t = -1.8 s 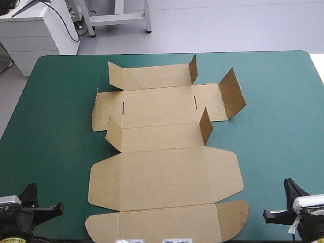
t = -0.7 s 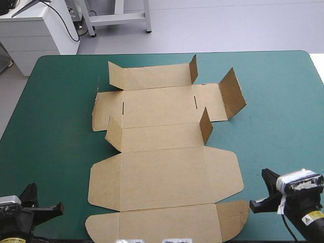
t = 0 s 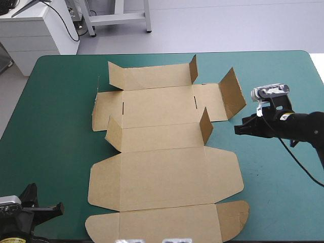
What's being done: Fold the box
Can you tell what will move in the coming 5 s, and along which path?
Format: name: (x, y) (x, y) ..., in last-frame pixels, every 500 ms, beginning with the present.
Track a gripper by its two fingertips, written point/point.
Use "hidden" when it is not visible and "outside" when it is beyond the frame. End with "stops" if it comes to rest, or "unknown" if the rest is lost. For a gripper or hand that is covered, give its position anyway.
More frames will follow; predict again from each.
brown cardboard box: (166, 150) (166, 150) (166, 150) (166, 152) (167, 153) (179, 155) (178, 157) (175, 158) stops
left gripper: (33, 184)/(62, 204) (33, 184)/(62, 204) (33, 184)/(62, 204) (33, 184)/(62, 204) (33, 184)/(62, 204) (33, 184)/(62, 204) (33, 184)/(62, 204) (33, 184)/(61, 204) (33, 184)/(61, 204) (34, 184)/(61, 204) (36, 176)/(62, 195)
right gripper: (236, 130)/(244, 119) (205, 122)/(218, 112) (199, 114)/(212, 113) (201, 120)/(209, 120) (203, 127)/(207, 127) (200, 112)/(202, 110) (187, 109)/(188, 107) (177, 108)/(177, 106) (175, 109)/(176, 102) (195, 92)/(205, 86) (227, 97)/(243, 91)

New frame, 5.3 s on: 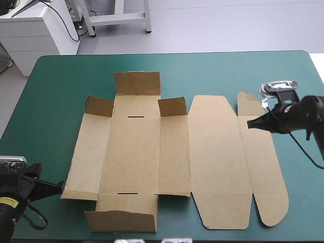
brown cardboard box: (174, 159) (174, 159) (174, 159) (174, 159) (174, 159) (174, 159) (174, 159) (176, 158) (177, 158) (177, 153) (176, 153)
left gripper: (39, 164)/(64, 182) (47, 154)/(68, 168) (66, 148)/(76, 156) (71, 143)/(71, 146) (66, 141)/(62, 147) (77, 146)/(61, 155) (91, 153)/(77, 162) (101, 153)/(86, 160) (97, 159)/(94, 161) (99, 139)/(96, 140) (112, 117)/(111, 116)
right gripper: (249, 126)/(264, 117) (255, 163)/(268, 154) (255, 166)/(269, 157) (255, 168)/(269, 159) (255, 169)/(269, 160) stops

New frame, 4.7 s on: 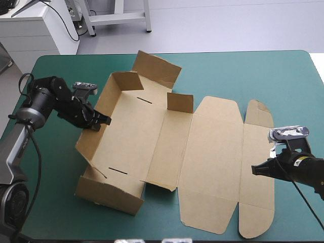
brown cardboard box: (177, 150) (176, 154) (175, 154) (182, 160) (181, 167) (182, 169) (183, 170) (182, 170) (180, 171) stops
left gripper: (99, 129)/(97, 129) (118, 111)/(117, 110) (135, 95)/(134, 92) (151, 95)/(150, 92) (158, 104)/(158, 101) (161, 108)/(161, 105) (163, 110)/(163, 107) stops
right gripper: (253, 170)/(268, 161) (253, 171)/(267, 162) (253, 172)/(267, 162) (253, 172)/(267, 162) (253, 167)/(268, 158) (251, 117)/(267, 109) (244, 85)/(259, 82) (236, 98)/(248, 101) (234, 117)/(245, 121) (229, 132)/(237, 133) (223, 146)/(228, 146)

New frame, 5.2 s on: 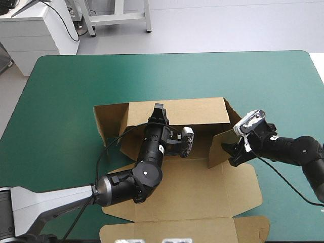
brown cardboard box: (179, 171) (179, 171) (179, 171) (181, 169) (183, 167) (183, 163) (182, 159) (181, 158) (179, 157) (181, 157) (186, 158)
left gripper: (163, 111)/(163, 108) (163, 111)/(163, 108) (163, 111)/(163, 108) (164, 112)/(164, 109) (165, 113)/(165, 109) (160, 125)/(160, 106) (156, 138)/(155, 103) (132, 127)/(138, 99) (93, 111)/(99, 94) (65, 108)/(69, 100) (50, 109)/(51, 105)
right gripper: (222, 145)/(226, 144) (217, 144)/(223, 143) (211, 132)/(226, 126) (215, 127)/(225, 122) (219, 121)/(225, 118) (219, 112)/(224, 110) (219, 102)/(224, 101) (219, 99)/(223, 98) (219, 99)/(224, 98) (221, 100)/(225, 99) (222, 101)/(226, 101)

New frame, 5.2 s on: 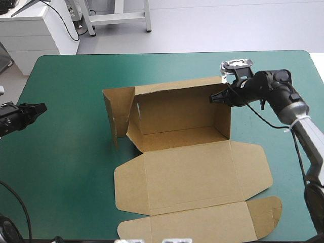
brown cardboard box: (188, 159) (183, 151) (183, 163) (184, 164) (184, 164) (184, 165) (184, 165) (184, 165) (186, 155) (192, 138) (190, 134)
left gripper: (45, 109)/(46, 106) (45, 109)/(46, 106) (48, 108)/(49, 105) (48, 108)/(48, 105) (48, 108)/(48, 105) (48, 108)/(48, 105) (48, 108)/(49, 105) (55, 107)/(56, 104) (57, 108)/(58, 105) (61, 110)/(61, 107) (85, 109)/(85, 106)
right gripper: (223, 102)/(227, 102) (223, 91)/(227, 91) (224, 105)/(228, 105) (222, 108)/(231, 108) (220, 111)/(235, 110) (218, 114)/(237, 114) (215, 125)/(237, 126) (218, 129)/(234, 130) (229, 121)/(233, 120) (238, 99)/(242, 98) (236, 95)/(240, 94)

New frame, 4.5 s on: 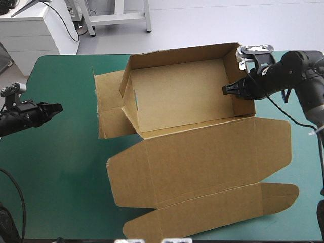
brown cardboard box: (192, 137) (190, 134) (188, 131) (191, 131) (196, 132) (198, 131) (192, 134) (188, 132) (186, 126) (181, 126) (175, 140)
left gripper: (61, 110)/(62, 107) (87, 109)/(88, 105) (114, 108)/(114, 104) (121, 104)/(123, 99) (125, 101)/(129, 94) (132, 102)/(137, 94) (134, 103)/(140, 98) (131, 102)/(136, 98) (125, 99)/(130, 95) (118, 96)/(123, 93) (123, 103)/(128, 102)
right gripper: (239, 97)/(243, 96) (236, 95)/(240, 94) (233, 93)/(237, 92) (235, 92)/(239, 92) (238, 93)/(242, 92) (237, 92)/(241, 91) (225, 92)/(230, 91) (219, 88)/(223, 88) (216, 84)/(220, 83) (215, 85)/(219, 84) (214, 105)/(218, 105)

